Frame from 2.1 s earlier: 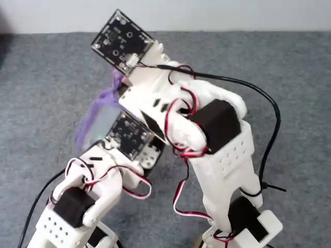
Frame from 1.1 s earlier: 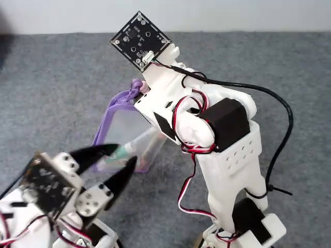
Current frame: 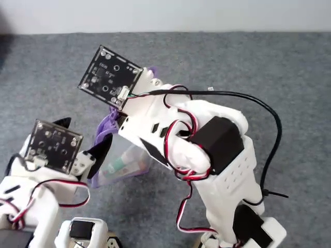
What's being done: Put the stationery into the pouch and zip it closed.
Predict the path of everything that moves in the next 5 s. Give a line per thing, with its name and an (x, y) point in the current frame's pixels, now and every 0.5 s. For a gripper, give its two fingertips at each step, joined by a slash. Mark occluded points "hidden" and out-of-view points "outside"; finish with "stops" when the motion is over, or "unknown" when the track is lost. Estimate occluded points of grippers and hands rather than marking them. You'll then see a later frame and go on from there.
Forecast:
translucent purple zipper pouch: (124, 146) (123, 146) (123, 148) (123, 148) (123, 147) (122, 148) (111, 143) (105, 146) (101, 143) (126, 121) (138, 110)
left gripper: (71, 118)/(112, 133) (98, 120)/(133, 142) (117, 119)/(128, 129) (117, 119)/(128, 128) (115, 115)/(146, 138) (117, 114)/(136, 127) (110, 110)/(118, 113) (102, 114)/(114, 117) (98, 112)/(108, 116) (87, 116)/(93, 119) (83, 119)/(102, 126)
right gripper: (118, 115)/(120, 105) (117, 115)/(119, 105) (121, 111)/(124, 103) (126, 107)/(128, 99) (126, 107)/(129, 99) (126, 107)/(129, 99) (134, 101)/(138, 93) (134, 88)/(138, 79) (137, 74)/(140, 65) (147, 61)/(150, 53) (146, 60)/(149, 52)

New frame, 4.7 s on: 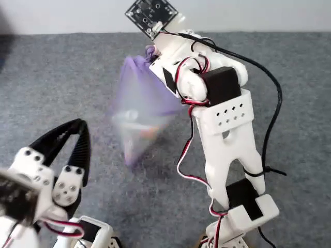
translucent purple zipper pouch: (143, 107) (134, 111) (138, 111) (128, 111) (127, 111) (135, 116) (139, 126) (150, 133) (149, 134) (131, 134) (135, 137)
left gripper: (81, 120)/(85, 122) (84, 119)/(113, 129) (71, 112)/(100, 117) (101, 101)/(125, 109) (80, 91)/(102, 93) (57, 87)/(78, 86) (94, 101)/(110, 103) (105, 119)/(119, 124) (97, 132)/(111, 137) (107, 128)/(118, 132) (98, 126)/(111, 129)
right gripper: (153, 56)/(157, 48) (141, 64)/(144, 55) (142, 67)/(144, 59) (132, 74)/(135, 65) (139, 73)/(143, 65) (148, 81)/(151, 72) (149, 89)/(153, 80) (146, 98)/(149, 89) (137, 99)/(140, 91) (133, 95)/(137, 86) (135, 100)/(140, 91)

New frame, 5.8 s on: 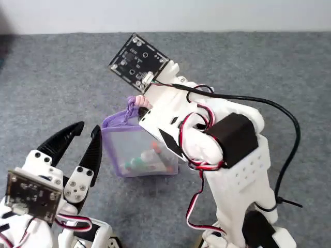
translucent purple zipper pouch: (141, 143) (141, 152) (146, 154) (147, 153) (147, 152) (147, 152) (147, 152) (151, 153) (164, 138) (165, 136) (157, 143)
left gripper: (84, 122)/(98, 125) (70, 126)/(102, 135) (76, 129)/(117, 145) (100, 133)/(134, 154) (119, 134)/(146, 156) (129, 134)/(145, 148) (133, 136)/(141, 145) (133, 138)/(140, 147) (129, 149)/(135, 154) (120, 149)/(134, 157) (108, 141)/(135, 157)
right gripper: (139, 109)/(145, 99) (142, 141)/(147, 128) (151, 146)/(157, 132) (152, 145)/(156, 134) (152, 143)/(155, 133) (153, 141)/(156, 131) (155, 138)/(158, 129) (168, 127)/(171, 117) (196, 116)/(200, 107) (197, 118)/(202, 108) (180, 128)/(185, 114)

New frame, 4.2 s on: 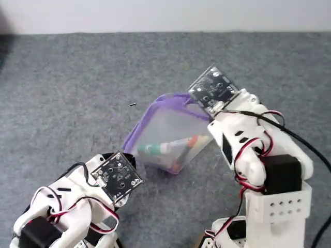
translucent purple zipper pouch: (170, 132) (162, 139) (154, 146) (149, 148) (147, 151) (149, 150) (153, 148) (163, 138) (185, 116) (190, 113) (186, 125)
left gripper: (127, 153)/(133, 157) (115, 145)/(134, 157) (103, 137)/(135, 158) (103, 132)/(135, 153) (126, 141)/(139, 152) (130, 140)/(139, 149) (130, 141)/(138, 150) (126, 145)/(133, 151) (123, 147)/(127, 151) (105, 141)/(117, 146) (87, 140)/(101, 142)
right gripper: (207, 112)/(212, 103) (190, 122)/(195, 110) (173, 132)/(179, 117) (165, 138)/(174, 122) (163, 136)/(169, 122) (177, 125)/(183, 113) (200, 113)/(207, 102) (220, 106)/(227, 95) (239, 102)/(245, 93) (234, 111)/(252, 97) (230, 118)/(252, 107)

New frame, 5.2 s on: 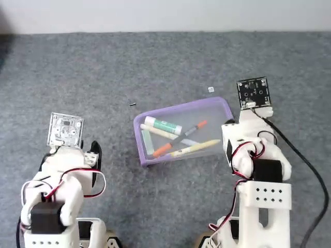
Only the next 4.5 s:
left gripper: (80, 141)/(95, 141) (84, 151)/(93, 151) (88, 150)/(94, 150) (93, 156)/(98, 157) stops
right gripper: (229, 120)/(251, 112) (232, 136)/(253, 132) (228, 153)/(245, 152) (222, 171)/(231, 171) (220, 178)/(225, 178) stops

